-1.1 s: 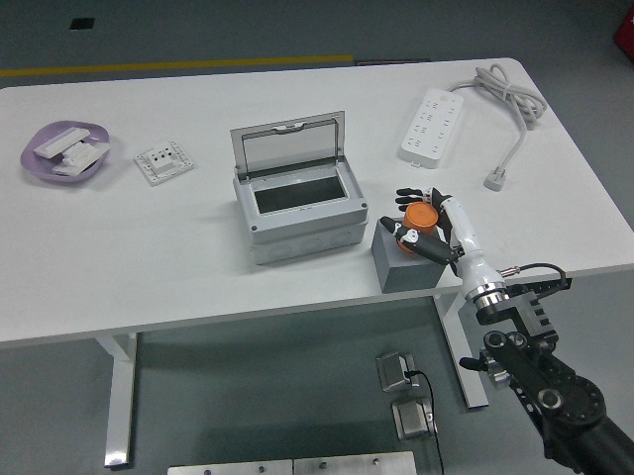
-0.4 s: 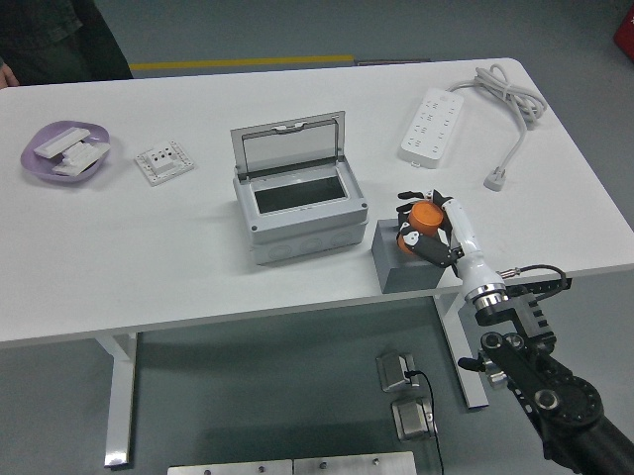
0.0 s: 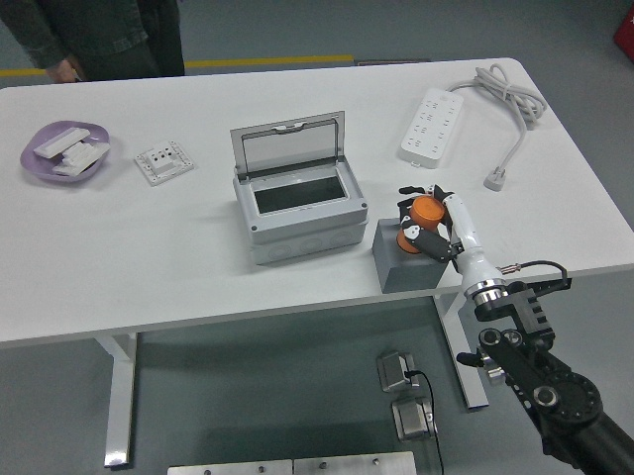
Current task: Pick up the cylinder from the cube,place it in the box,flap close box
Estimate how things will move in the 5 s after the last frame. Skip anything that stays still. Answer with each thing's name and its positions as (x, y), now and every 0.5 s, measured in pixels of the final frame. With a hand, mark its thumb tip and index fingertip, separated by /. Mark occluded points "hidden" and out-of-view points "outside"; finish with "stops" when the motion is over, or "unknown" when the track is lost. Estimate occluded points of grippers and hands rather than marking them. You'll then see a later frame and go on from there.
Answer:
orange cylinder: (421, 223) (400, 190) (339, 156) (295, 166) (304, 175) (316, 184) (328, 194) (328, 194) (273, 208) hidden hidden
transparent box flap: (289, 145) (289, 145) (289, 145) (291, 148) (291, 148) (291, 148) (291, 148) (291, 148) (291, 148) (291, 152) (292, 160)
white and black robot hand: (404, 220)/(399, 190) (381, 188)/(374, 163) (316, 166)/(303, 145) (276, 178)/(263, 159) (284, 185)/(269, 155) (284, 183)/(263, 129) (266, 203)/(250, 119) (263, 169)/(254, 81) (287, 155)/(291, 71) (282, 173)/(278, 91) (276, 199)/(265, 117)
human hand on the left: (84, 78)/(71, 87) (107, 78)/(92, 82) (168, 46)/(166, 51) (161, 56)/(157, 63) (157, 65)/(152, 71) (157, 67)/(152, 74) (158, 68)/(154, 75) (164, 54)/(160, 61) (164, 54)/(160, 61) (160, 62)/(154, 68) (158, 64)/(152, 70)
human hand on the right: outside (252, 57)/(263, 71) (267, 142)/(281, 158) (273, 131)/(283, 152) (273, 129)/(283, 152) (273, 129)/(283, 161) (273, 130)/(284, 161) (340, 179)/(368, 186) (368, 168)/(382, 180) (295, 138)/(303, 147) (277, 133)/(288, 158)

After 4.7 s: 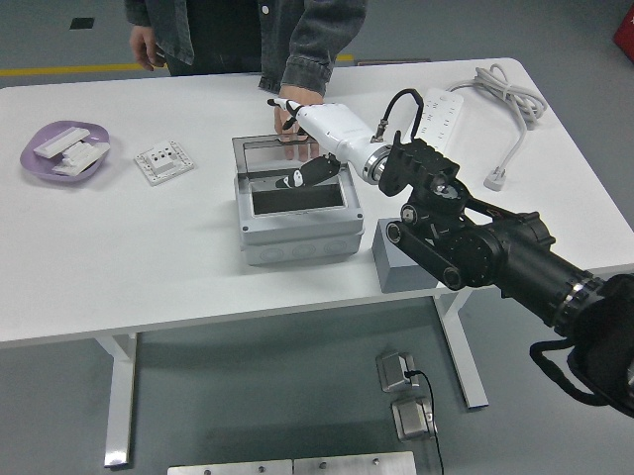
transparent box flap: (291, 154) (292, 164) (293, 175) (295, 185) (297, 191) stops
white and black robot hand: (276, 184)/(268, 102) (276, 209)/(263, 127) (286, 211)/(279, 129) (333, 195)/(343, 111) (466, 152)/(506, 84) (586, 125)/(628, 87) (584, 135)/(614, 105) (477, 188)/(511, 153) (504, 186)/(518, 138) (533, 139)/(574, 87) (507, 127)/(542, 102)
human hand on the left: (157, 64)/(152, 71) (158, 63)/(153, 69) (144, 46)/(141, 52) (136, 36)/(134, 42) outside outside outside outside outside outside outside
human hand on the right: (278, 137)/(289, 158) (276, 131)/(287, 158) (270, 125)/(277, 141) (160, 83)/(163, 97) (2, 24)/(0, 47) outside outside outside outside outside outside

